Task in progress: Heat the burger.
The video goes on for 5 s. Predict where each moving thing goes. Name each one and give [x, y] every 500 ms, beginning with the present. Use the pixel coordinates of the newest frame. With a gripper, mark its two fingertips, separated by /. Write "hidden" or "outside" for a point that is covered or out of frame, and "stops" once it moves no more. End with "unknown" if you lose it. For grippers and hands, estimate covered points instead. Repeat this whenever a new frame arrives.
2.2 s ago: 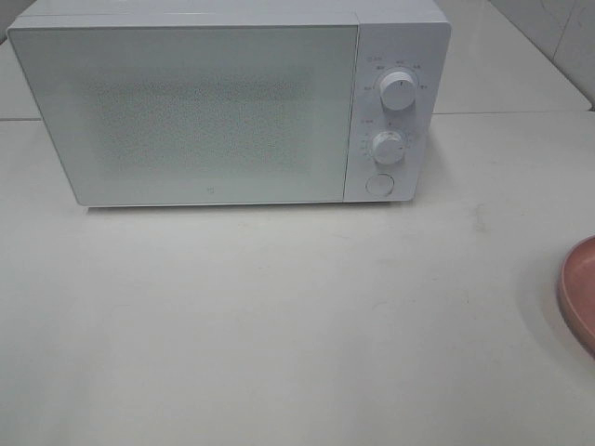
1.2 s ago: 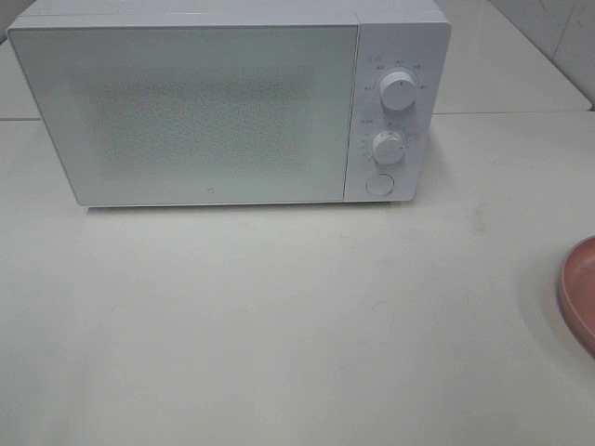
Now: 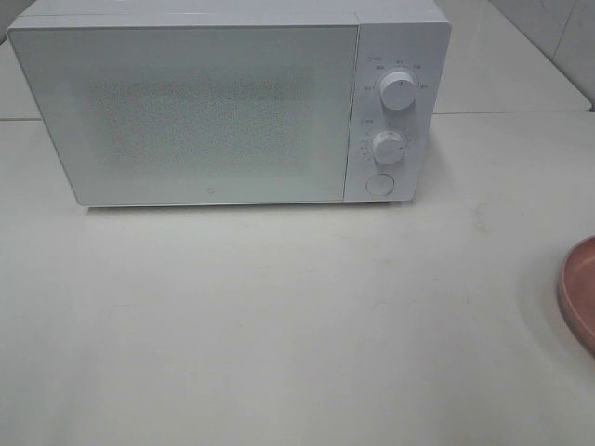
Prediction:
black robot gripper: outside outside [568, 132]/[571, 118] [530, 130]/[535, 116] [499, 140]/[505, 128] [446, 159]/[452, 151] [393, 178]/[399, 175] [392, 173]/[399, 173] [408, 174]/[410, 180] [410, 188]/[411, 196] [409, 205]/[409, 213]

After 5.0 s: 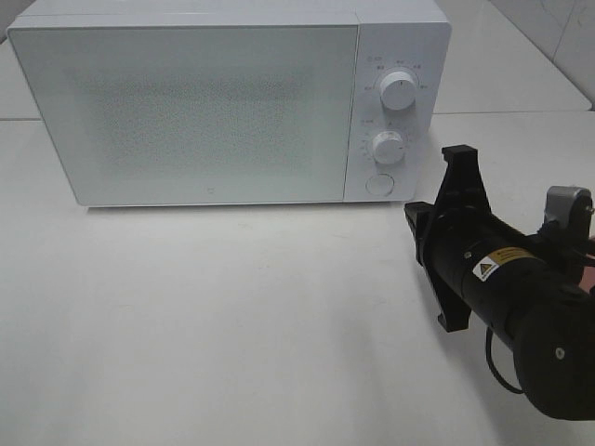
white microwave door: [195, 115] [195, 115] [195, 115] [195, 115] [195, 115] [195, 115] [195, 115] [191, 121] [167, 153] [143, 184] [134, 196]
black robot gripper: [409, 205]/[409, 213] [397, 205]/[397, 213] [390, 190]/[390, 197] [381, 186]/[381, 193] [376, 184]/[376, 191] [375, 183]/[375, 189] stops

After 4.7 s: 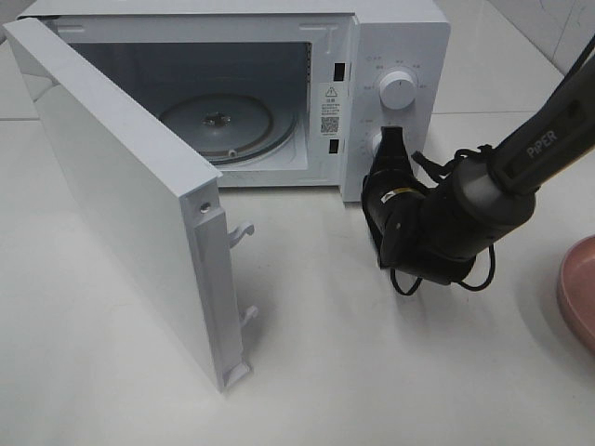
black robot gripper: [375, 180]/[375, 187] [375, 180]/[375, 186] [376, 182]/[376, 189] [384, 190]/[384, 197] [391, 200]/[393, 207] [411, 222]/[416, 227] [424, 248]/[430, 251] [434, 274]/[434, 270] [485, 300]/[480, 291] [524, 314]/[529, 299] [533, 328]/[556, 303]

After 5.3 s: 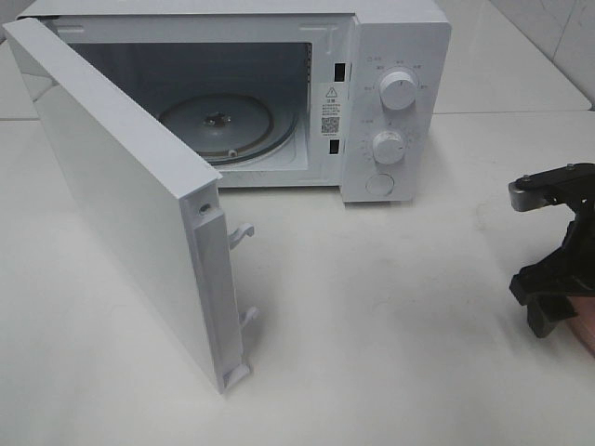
pink plate: [593, 299] [593, 299] [593, 299] hidden hidden hidden hidden hidden hidden [591, 239] [571, 237]
black robot gripper: [539, 336]/[572, 306] [540, 342]/[577, 310] [541, 348]/[583, 314] [568, 345]/[589, 325] [586, 338]/[593, 326] [590, 324]/[593, 313] [593, 311]/[593, 300] [593, 298]/[593, 287] [589, 290]/[592, 279] [586, 296]/[590, 284] [581, 303]/[584, 289]

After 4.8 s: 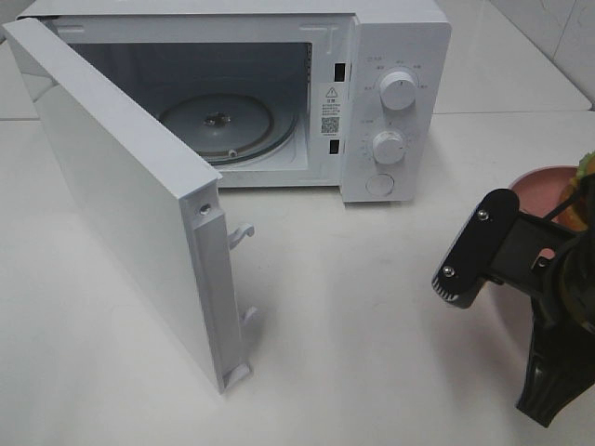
pink plate: [584, 237] [551, 237] [517, 238] [479, 238] [429, 241] [366, 244] [355, 236] [354, 230] [349, 220] [335, 204] [307, 199]
burger: [593, 189] [556, 187] [518, 186] [471, 184] [409, 180] [339, 184] [325, 181] [325, 181] [320, 174] [307, 160] [277, 157]
black robot gripper: [590, 303]/[593, 290] [568, 302]/[570, 288] [545, 301]/[547, 287] [519, 300]/[520, 285] [483, 296]/[485, 282] [434, 292]/[436, 279] [429, 278]/[431, 265] [435, 266]/[438, 254] [431, 251]/[434, 239] [416, 232]/[418, 220] [381, 224]/[385, 212]

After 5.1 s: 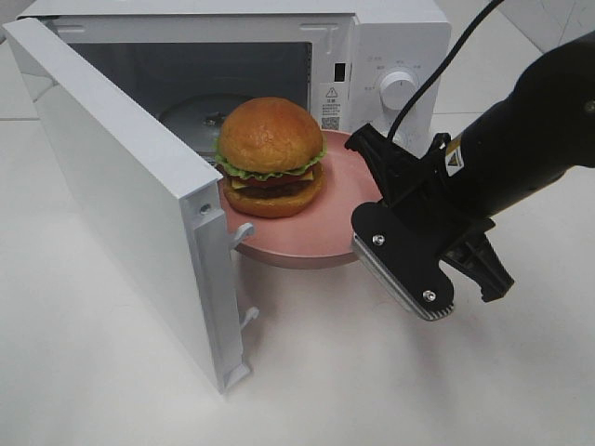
pink plate: [301, 198] [272, 182] [246, 164] [228, 145] [222, 142] [218, 130] [214, 122] [213, 119] [214, 119] stops
burger: [271, 157] [243, 145] [220, 127] [210, 109] [205, 111] [200, 98] [198, 86] [198, 83] [200, 81] [205, 82] [205, 84]
black robot gripper: [375, 222]/[378, 210] [340, 200]/[344, 189] [308, 177]/[311, 167] [287, 157]/[291, 147] [278, 154]/[282, 144] [263, 142]/[267, 132] [254, 133]/[258, 123] [248, 130]/[252, 120] [245, 130]/[249, 121] [246, 137]/[250, 121] [246, 142]/[252, 118]

